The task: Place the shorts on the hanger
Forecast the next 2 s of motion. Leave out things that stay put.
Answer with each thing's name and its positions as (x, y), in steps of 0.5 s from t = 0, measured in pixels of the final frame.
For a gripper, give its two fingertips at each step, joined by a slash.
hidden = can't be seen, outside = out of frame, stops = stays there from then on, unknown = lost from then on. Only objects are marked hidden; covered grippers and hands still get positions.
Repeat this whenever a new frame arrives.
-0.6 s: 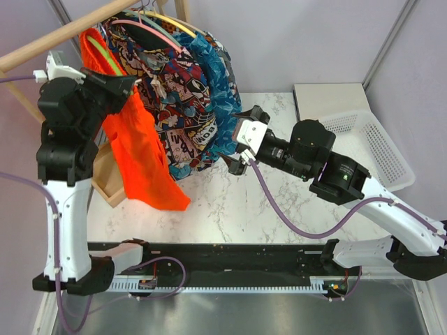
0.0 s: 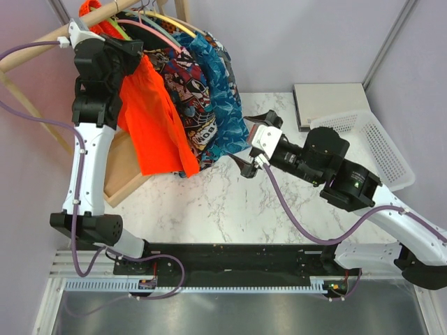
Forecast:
robot's left gripper: (139, 42)/(139, 42) (140, 44)/(141, 43) (125, 66)/(133, 46) (126, 84)/(147, 76) (156, 156)/(176, 163)
robot's right gripper: (229, 151)/(244, 118) (233, 152)/(249, 119) (240, 147)/(258, 115) (278, 141)/(304, 115) (310, 160)/(338, 150)

